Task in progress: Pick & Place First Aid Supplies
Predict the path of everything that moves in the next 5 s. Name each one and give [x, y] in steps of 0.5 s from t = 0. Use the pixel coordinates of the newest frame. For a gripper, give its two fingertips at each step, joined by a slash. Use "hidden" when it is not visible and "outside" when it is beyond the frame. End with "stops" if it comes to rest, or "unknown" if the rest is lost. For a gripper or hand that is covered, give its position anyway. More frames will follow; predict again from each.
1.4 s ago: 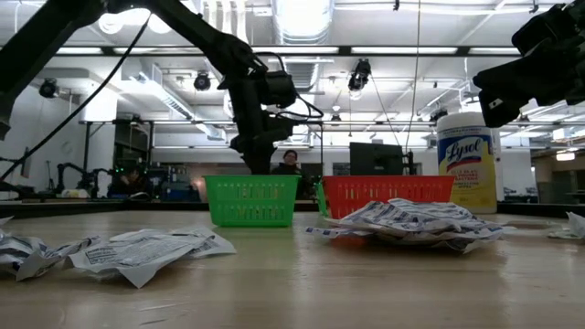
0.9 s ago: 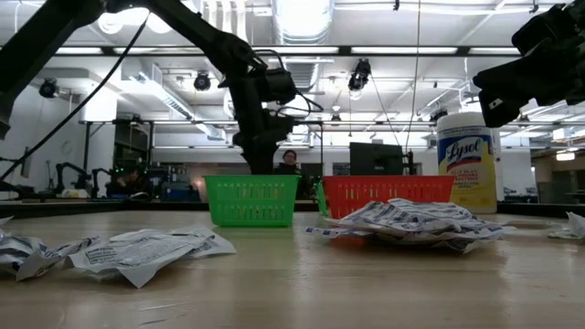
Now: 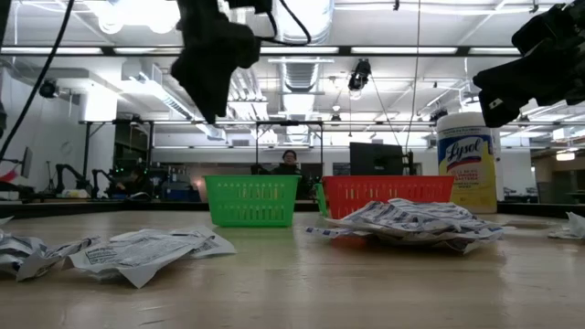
white first aid packet: [154, 239] [154, 239] [154, 239] [155, 239] [159, 239] [163, 239] [163, 238] [163, 236] [160, 186] [183, 129] [297, 67]
robot's left gripper: [214, 121]/[223, 115] [172, 105]/[180, 93] [129, 114]/[105, 101] [147, 153]/[122, 141] [177, 194]/[160, 195] [175, 234]/[158, 242] [165, 238]/[159, 242] [162, 233]/[162, 233] [185, 152]/[185, 152] [192, 120]/[192, 120] [301, 66]/[301, 66]

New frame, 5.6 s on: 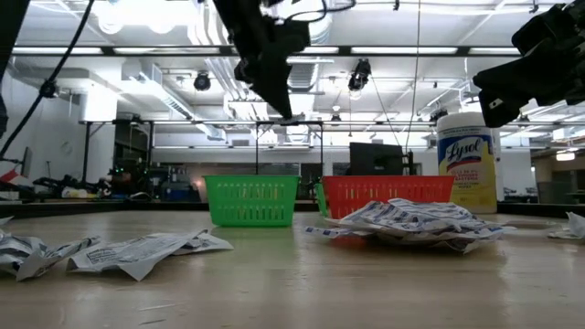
white first aid packet: [291, 120] [268, 146] [262, 176] hidden hidden hidden hidden hidden hidden hidden hidden
robot's left gripper: [288, 115]/[288, 115] [267, 142]/[267, 142] [263, 172]/[263, 172] [266, 182]/[266, 182] [264, 183]/[267, 181] [238, 140]/[244, 134] [195, 130]/[204, 118] [135, 123]/[140, 101] [58, 141]/[8, 113] [38, 169]/outside [71, 208]/[15, 202]

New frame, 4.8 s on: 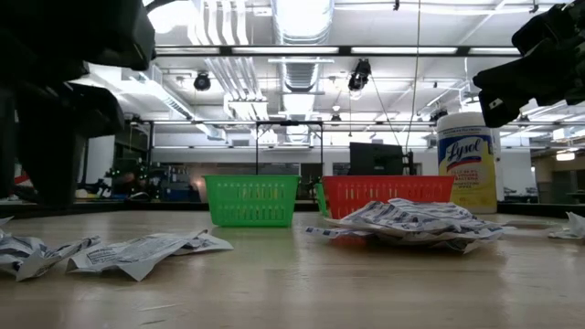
white first aid packet: [15, 253] [18, 252] [21, 251] [25, 246] [37, 222] [86, 154] [193, 51] [248, 99] [247, 131] hidden hidden
crumpled white and blue packet: [60, 255] [65, 253] stops
robot's left gripper: [58, 199]/outside [48, 229]/outside [42, 243]/outside [19, 224]/[7, 223] [24, 206]/[24, 206] [48, 131]/[48, 131] [186, 59]/[186, 59] [244, 100]/[244, 100] [242, 126]/[242, 126] [253, 154]/[253, 154] [254, 178]/[254, 178]

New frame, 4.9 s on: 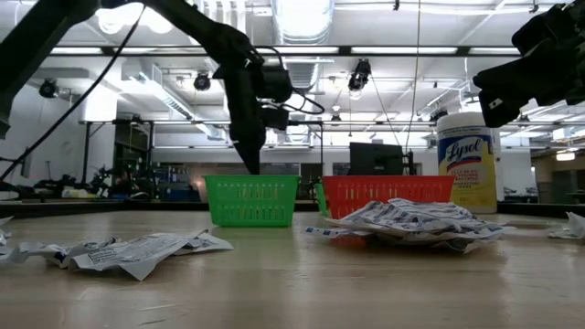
robot's left gripper: [255, 175]/[255, 175] [253, 184]/[253, 184] [251, 159]/[251, 159] [205, 127]/[208, 120] [155, 132]/[154, 119] [63, 141]/[41, 120] outside outside [4, 253]/outside [12, 251]/outside outside

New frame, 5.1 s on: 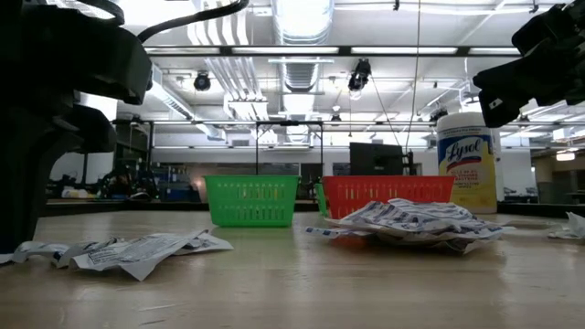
white first aid packet: [2, 259] hidden hidden [273, 57] [271, 110] [257, 141] hidden hidden hidden hidden hidden
robot's left gripper: outside outside outside [282, 55]/[282, 55] [273, 108]/[273, 108] [256, 135]/[256, 135] [260, 168]/[260, 168] [261, 190]/[261, 190] [262, 184]/[263, 184] [249, 151]/[252, 149] [224, 129]/[229, 122]

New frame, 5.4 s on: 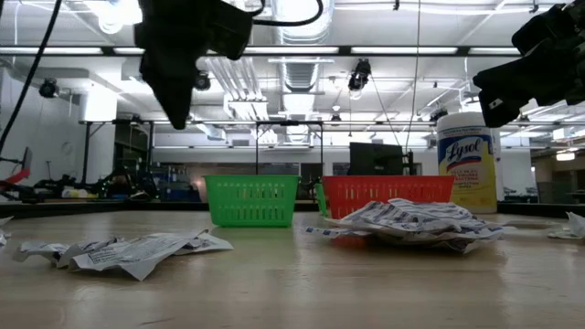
white packet with printed text: [138, 253] [138, 253] [138, 253] [137, 253] [134, 255] [130, 257] [125, 258] [119, 258] [113, 259] stops
crumpled white and blue packet: [69, 253] [69, 253] [69, 253] [67, 253] [58, 254] [48, 254] [44, 254] stops
robot's left gripper: [181, 125]/[184, 114] [149, 129]/[139, 118] [189, 142]/[167, 134] [211, 169]/[190, 169] [208, 213]/[185, 221] [202, 228]/[180, 238] [191, 213]/[169, 218] [196, 210]/[173, 215] [175, 181]/[131, 172] [171, 174]/[104, 174] [169, 202]/[98, 209]

